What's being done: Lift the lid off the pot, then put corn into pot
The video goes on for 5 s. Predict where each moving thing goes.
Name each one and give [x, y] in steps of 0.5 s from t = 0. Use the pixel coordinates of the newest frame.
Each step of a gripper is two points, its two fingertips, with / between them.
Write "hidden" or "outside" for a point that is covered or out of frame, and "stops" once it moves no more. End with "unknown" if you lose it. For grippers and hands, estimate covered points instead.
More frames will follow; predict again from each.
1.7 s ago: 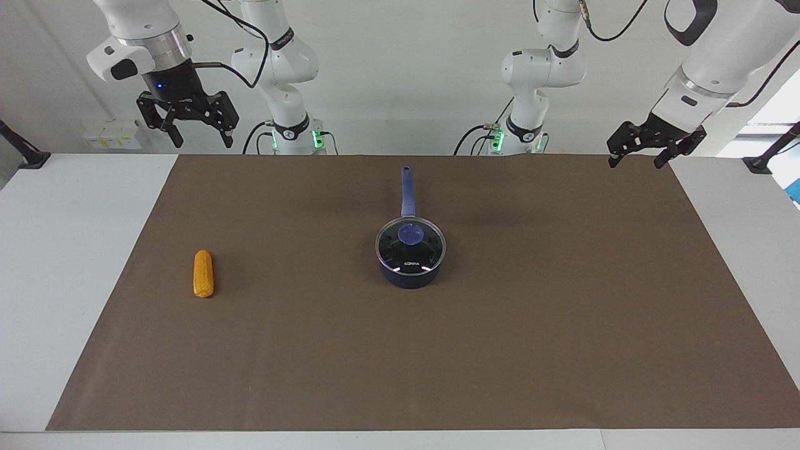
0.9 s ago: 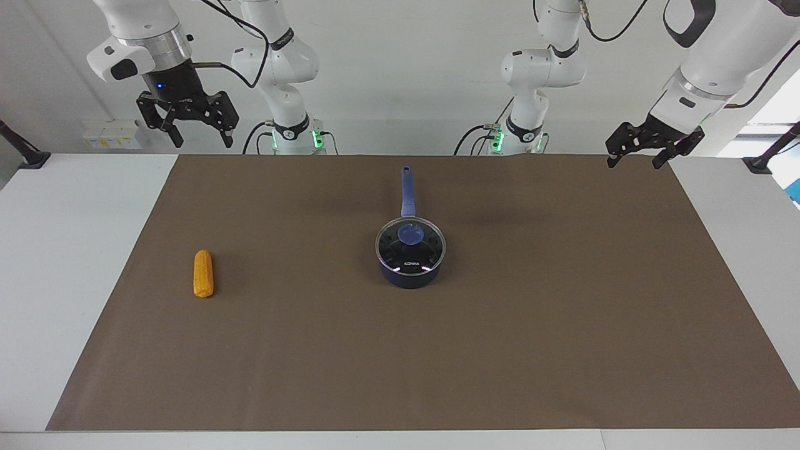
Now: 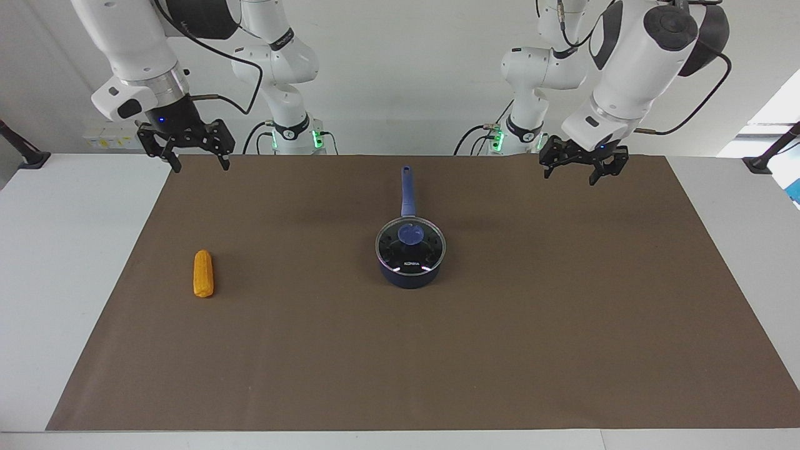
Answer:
yellow corn cob: [202, 274] [202, 274] [202, 274] [202, 274] [200, 277] [191, 269] [181, 233] [173, 190] [193, 177] [232, 181] [303, 198]
glass lid with blue knob: [410, 245] [410, 245] [410, 245] [410, 245] [410, 245] [410, 245] [410, 245] [410, 245] [418, 242] [435, 241] [505, 267]
robot's left gripper: [548, 176]/[590, 182] [500, 194]/[539, 198] [459, 213]/[496, 212] [416, 227]/[451, 222] [394, 232]/[429, 226] [393, 236]/[428, 230] [396, 238]/[426, 233] [399, 240]/[422, 235] [402, 237]/[426, 232] [419, 232]/[444, 226] [493, 259]/[519, 254]
robot's right gripper: [180, 170]/[225, 168] [169, 230]/[211, 225] [175, 266]/[212, 258] [185, 284]/[221, 273] [198, 284]/[212, 279] [186, 279]/[201, 276] [179, 229]/[195, 226] [168, 187]/[185, 184] [181, 179]/[198, 177] [229, 181]/[245, 180] [296, 202]/[312, 201]

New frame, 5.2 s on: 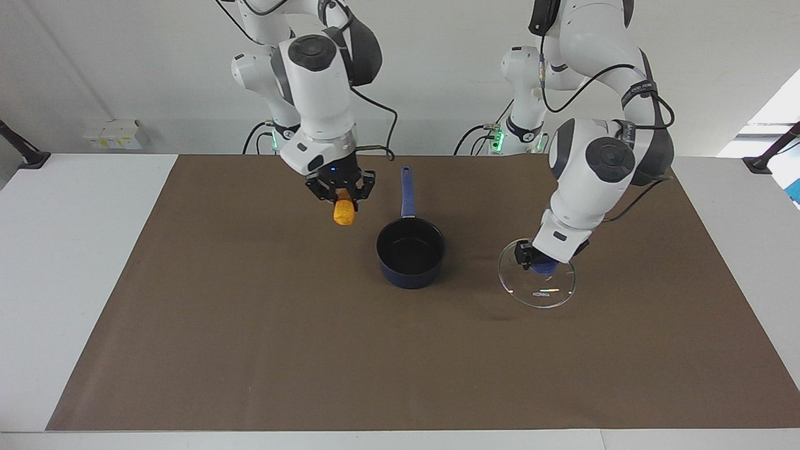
yellow corn cob: [344, 207] [388, 231] [409, 246] [413, 250] [414, 253] [408, 257] [416, 255] stops
glass lid with blue knob: [538, 274] [557, 266] [576, 250] stops
robot's left gripper: [527, 267]/[553, 263] [550, 268]/[575, 267] [572, 238]/[596, 239] [581, 233]/[604, 235] [570, 234]/[603, 237] [579, 237]/[613, 240] [574, 238]/[610, 239] [593, 217]/[632, 219] [603, 190]/[643, 192] [606, 185]/[648, 187] [606, 185]/[647, 187]
robot's right gripper: [339, 209]/[355, 209] [388, 237]/[403, 236] [402, 251]/[415, 247] [406, 257]/[419, 253] [406, 258]/[418, 254] [398, 260]/[427, 251] [361, 250]/[400, 242] [286, 216]/[329, 214] [223, 162]/[267, 165] [174, 116]/[219, 118] [185, 131]/[230, 130]

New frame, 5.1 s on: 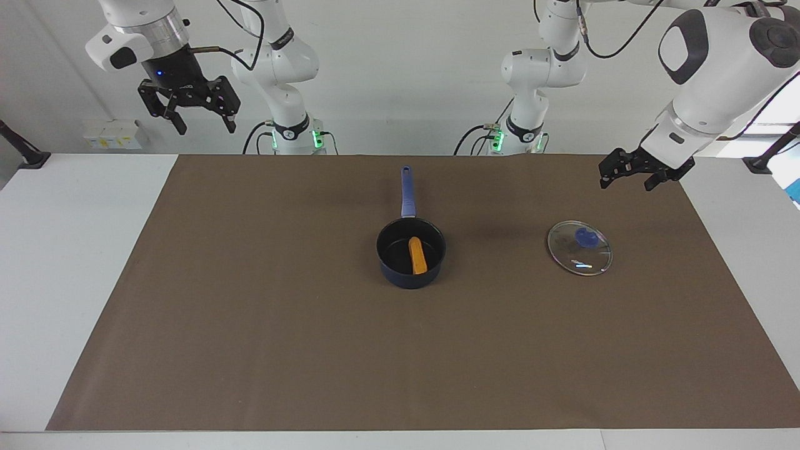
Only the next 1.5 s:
robot's left gripper: [606, 185]/[647, 187] [609, 183]/[651, 184] [614, 174]/[657, 175] [617, 172]/[660, 173]

